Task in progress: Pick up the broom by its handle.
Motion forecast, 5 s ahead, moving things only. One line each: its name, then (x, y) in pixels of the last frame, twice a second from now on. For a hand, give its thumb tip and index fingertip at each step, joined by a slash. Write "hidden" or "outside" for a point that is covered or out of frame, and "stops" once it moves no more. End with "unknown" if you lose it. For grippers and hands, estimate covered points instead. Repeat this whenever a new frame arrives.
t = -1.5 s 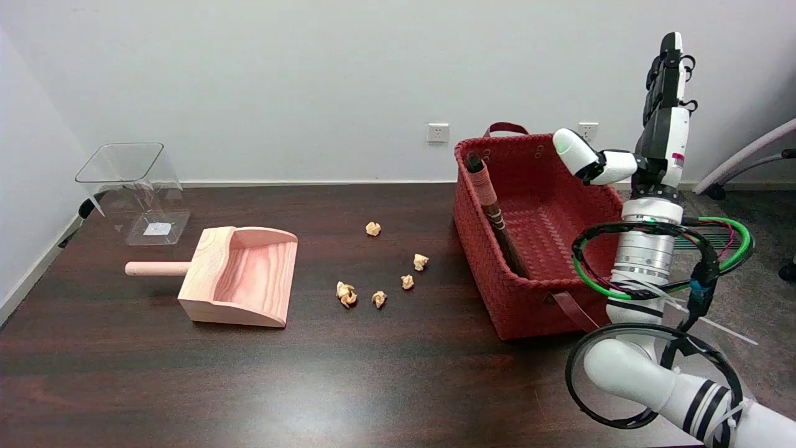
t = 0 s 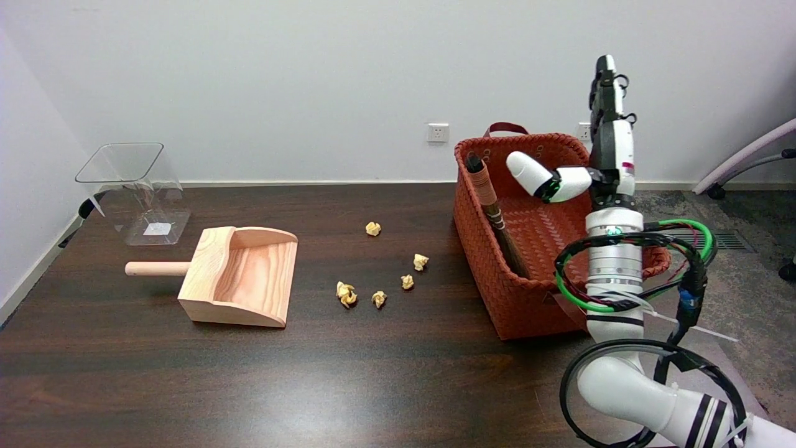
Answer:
small broom with brown handle: (501, 227) (501, 227) (501, 227) (501, 227) (501, 227) (502, 227) (503, 227) (505, 227) (513, 210) (526, 172) (537, 127)
white five-fingered robot hand: (511, 158)/(606, 59) (474, 183)/(547, 75) (454, 198)/(511, 87) (449, 214)/(497, 111) (439, 211)/(471, 133) (434, 204)/(456, 149) (438, 191)/(457, 157) (442, 178)/(459, 165) (446, 154)/(466, 145) (452, 112)/(475, 105) (450, 62)/(478, 51)

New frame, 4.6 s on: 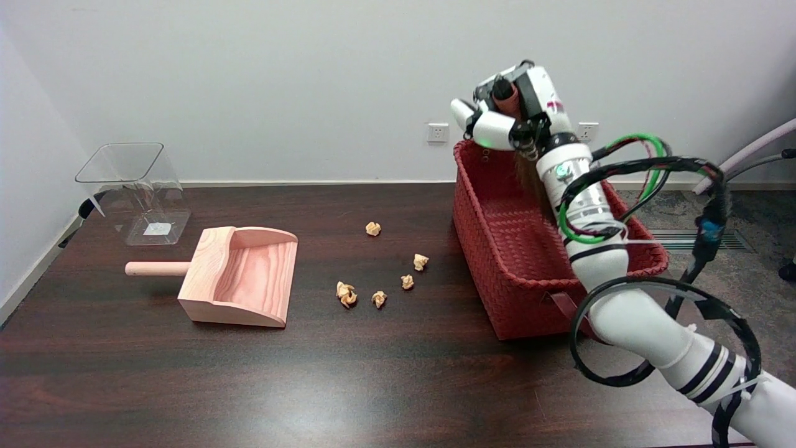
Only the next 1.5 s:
small broom with brown handle: (529, 164) (532, 124) (502, 118) (464, 132)
white five-fingered robot hand: (454, 103)/(476, 96) (441, 59)/(469, 47) (394, 52)/(425, 36) (350, 67)/(381, 50)

